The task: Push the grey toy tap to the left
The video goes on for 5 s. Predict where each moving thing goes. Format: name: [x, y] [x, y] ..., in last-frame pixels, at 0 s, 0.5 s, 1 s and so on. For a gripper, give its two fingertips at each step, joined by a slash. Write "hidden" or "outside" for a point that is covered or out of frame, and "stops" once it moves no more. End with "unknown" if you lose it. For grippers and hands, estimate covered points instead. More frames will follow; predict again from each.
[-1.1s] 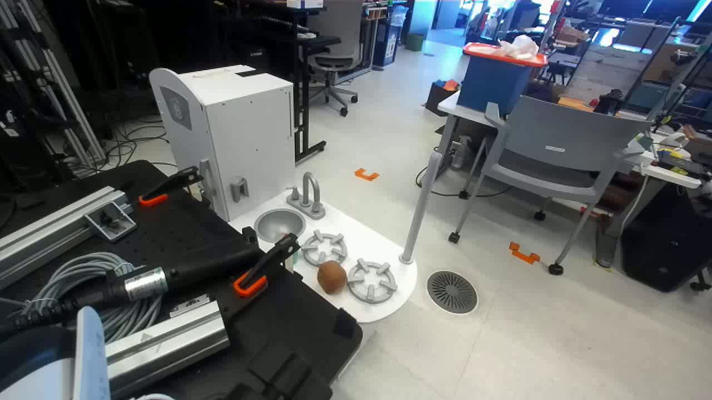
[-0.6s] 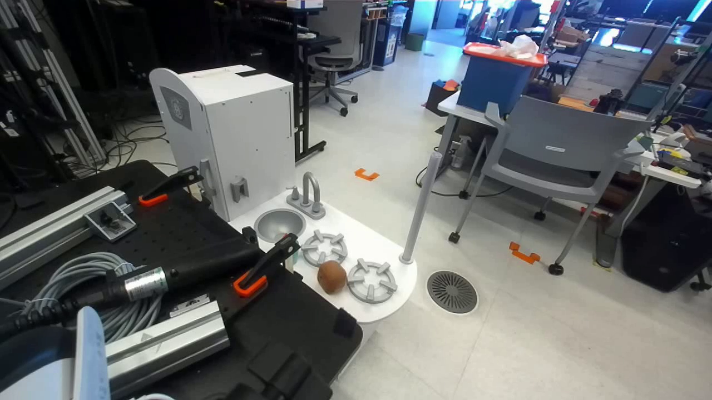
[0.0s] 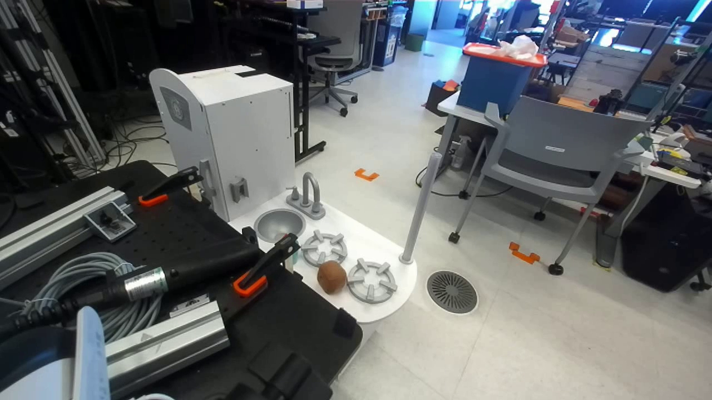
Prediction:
gripper: [186, 20]/[172, 26] [253, 119]/[244, 116] [306, 163]/[299, 154] [312, 182]/[304, 173] [327, 190]/[313, 184] [324, 198]/[305, 197] [328, 189]/[306, 187] [327, 193]/[303, 191] [320, 198]/[296, 196] [324, 189]/[299, 188] [314, 183]/[291, 183]

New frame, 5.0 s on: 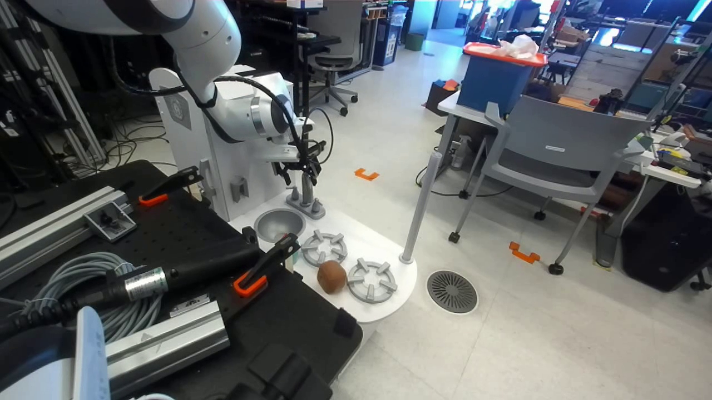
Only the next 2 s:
gripper: [314, 183]/[291, 183] [303, 199]/[279, 198] [297, 201]/[274, 198] [283, 199]/[258, 192] [281, 184]/[258, 177]

